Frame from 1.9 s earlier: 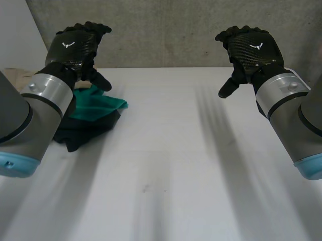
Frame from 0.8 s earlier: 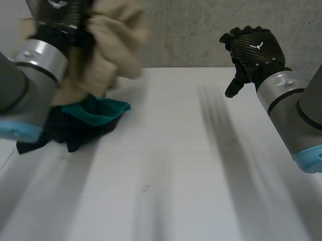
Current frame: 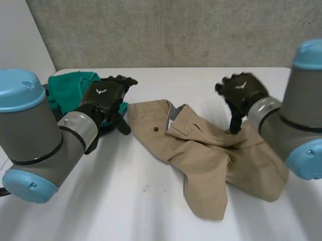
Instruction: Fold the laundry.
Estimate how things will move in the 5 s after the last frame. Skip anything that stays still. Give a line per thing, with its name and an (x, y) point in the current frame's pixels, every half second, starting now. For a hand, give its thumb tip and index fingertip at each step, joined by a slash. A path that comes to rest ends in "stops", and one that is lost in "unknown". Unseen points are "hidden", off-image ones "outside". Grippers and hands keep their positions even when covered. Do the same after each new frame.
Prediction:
khaki shorts: (210, 153) (210, 153) (210, 153) (210, 153) (194, 128) (186, 105) (206, 123) (209, 126) (204, 121) (198, 111) (204, 110)
left robot hand: (127, 132)/(136, 83) (111, 136)/(120, 87) (97, 122)/(103, 73) (98, 129)/(105, 78) (95, 126)/(101, 75) (83, 117)/(86, 65) (97, 123)/(103, 72) (100, 127)/(105, 78) (101, 131)/(106, 81) (126, 139)/(123, 93) (133, 139)/(131, 106)
right robot hand: (234, 131)/(217, 88) (192, 137)/(180, 99) (187, 43)/(181, 31) (184, 131)/(176, 98) (178, 57)/(171, 33) (231, 61)/(226, 42) (273, 103)/(261, 66) (191, 123)/(173, 83) (175, 90)/(166, 69) (193, 64)/(174, 35) (218, 59)/(197, 26)

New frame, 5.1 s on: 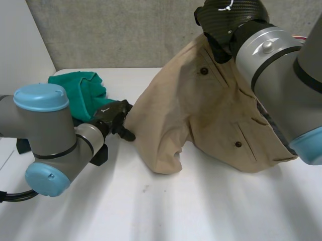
khaki shorts: (205, 110) (209, 73) (170, 98) (174, 56) (172, 121) (168, 130) (166, 126) (189, 141) (202, 156) (200, 158) (200, 158)
left robot hand: (133, 139)/(131, 108) (87, 30)/(88, 10) (108, 44)/(111, 28) outside (119, 153)/(130, 126) (114, 162)/(130, 129) (115, 142)/(127, 117) (123, 161)/(136, 134) (122, 164)/(137, 130) (132, 145)/(143, 119) (143, 136)/(152, 119)
right robot hand: (221, 60)/(200, 26) (266, 27)/(259, 5) (242, 56)/(230, 34) outside (236, 143)/(221, 113) (245, 159)/(227, 121) (244, 144)/(230, 116) (269, 161)/(247, 135) (285, 185)/(255, 158) (286, 190)/(253, 160) (288, 191)/(253, 160)

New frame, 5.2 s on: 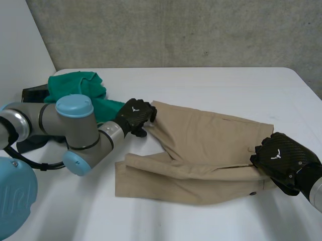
khaki shorts: (200, 158) (200, 158) (199, 157) (199, 157) (200, 148) (204, 138) (205, 134) (204, 133) (221, 140) (192, 141) (191, 143)
left robot hand: (144, 135)/(153, 119) (147, 137)/(155, 124) (132, 138)/(141, 121) (125, 151)/(141, 121) (144, 137)/(156, 113) (154, 102)/(167, 73) (152, 115)/(165, 76) (142, 142)/(153, 96) (138, 140)/(151, 92) (136, 123)/(145, 75) (168, 145)/(182, 105)
right robot hand: (288, 192)/(253, 160) (289, 194)/(254, 162) (289, 192)/(254, 160) (289, 192)/(254, 159) (278, 164)/(253, 137) (263, 129)/(251, 99) (262, 134)/(255, 105) (270, 160)/(264, 141) (293, 122)/(281, 100) (184, 153)/(160, 125) (218, 144)/(208, 106)

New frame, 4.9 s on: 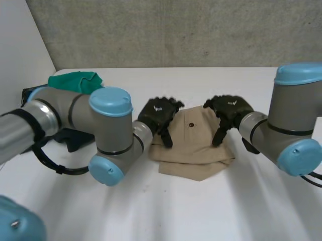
khaki shorts: (191, 143) (191, 143) (191, 143) (192, 139) (231, 127) (270, 115) (302, 105) stops
green towel: (84, 100) (84, 100) (84, 100) (84, 100) (84, 100) (84, 100) (84, 100) (85, 99) (157, 138) (180, 152) (185, 156)
black garment: (61, 120) (61, 120) (61, 120) (61, 120) (61, 120) (61, 120) (62, 120) (62, 119) (64, 115) (65, 113) (63, 112)
left robot hand: (169, 146)/(183, 105) (164, 142)/(182, 101) (164, 137)/(193, 89) (164, 135)/(198, 82) (161, 132)/(192, 79) (157, 128)/(187, 76) (145, 123)/(170, 77) (98, 109)/(109, 92) (161, 141)/(175, 103) (135, 134)/(147, 104) (79, 114)/(87, 98)
right robot hand: (215, 144)/(205, 106) (227, 144)/(219, 104) (219, 162)/(217, 125) (215, 148)/(216, 128) (252, 126)/(254, 107) (289, 104)/(292, 87) (304, 97)/(304, 76) (227, 146)/(212, 107) (234, 139)/(219, 96) (233, 144)/(217, 100) (227, 153)/(209, 109)

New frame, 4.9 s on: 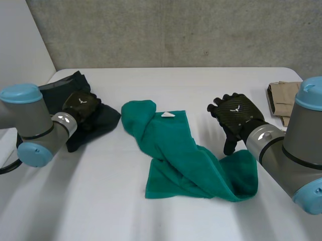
green towel: (185, 156) (185, 156) (185, 156) (185, 156) (185, 156) (185, 156) (185, 156) (179, 149) (156, 113) (151, 148) (151, 148)
black garment: (65, 113) (54, 109) (57, 114) (54, 112) (41, 108) (43, 117) (45, 122) stops
left robot hand: (91, 118)/(100, 102) (46, 99)/(48, 81) (67, 101)/(63, 73) (84, 122)/(89, 105) (41, 113)/(38, 95) (80, 111)/(79, 75) (137, 140)/(153, 106) (156, 141)/(170, 120) (137, 100)/(147, 65) (109, 134)/(122, 90) (136, 152)/(151, 129)
right robot hand: (227, 153)/(209, 108) (228, 153)/(209, 109) (228, 153)/(210, 109) (227, 156)/(208, 113) (227, 155)/(209, 111) (229, 152)/(211, 108) (227, 166)/(211, 126) (222, 175)/(209, 144) (221, 83)/(203, 49) (221, 136)/(202, 93) (220, 155)/(201, 115)

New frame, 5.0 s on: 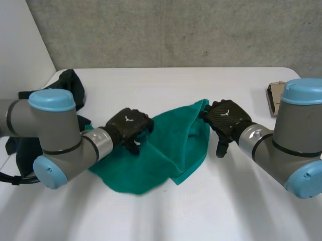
green towel: (151, 148) (150, 148) (142, 144) (141, 149) (162, 124) (169, 122) (174, 62) (178, 126) (176, 127) (175, 126) (177, 137)
left robot hand: (136, 152)/(151, 129) (140, 149)/(152, 130) (123, 123)/(137, 99) (124, 130)/(146, 100) (109, 104)/(124, 76) (122, 89)/(130, 64) (112, 80)/(119, 54) (110, 126)/(120, 99) (104, 106)/(114, 74) (102, 103)/(111, 69) (82, 116)/(94, 85)
right robot hand: (220, 155)/(201, 115) (224, 152)/(205, 113) (211, 134)/(193, 99) (169, 142)/(159, 119) (219, 103)/(205, 83) (234, 92)/(219, 70) (229, 86)/(215, 61) (250, 151)/(227, 118) (248, 141)/(225, 115) (236, 126)/(224, 112) (288, 153)/(262, 133)

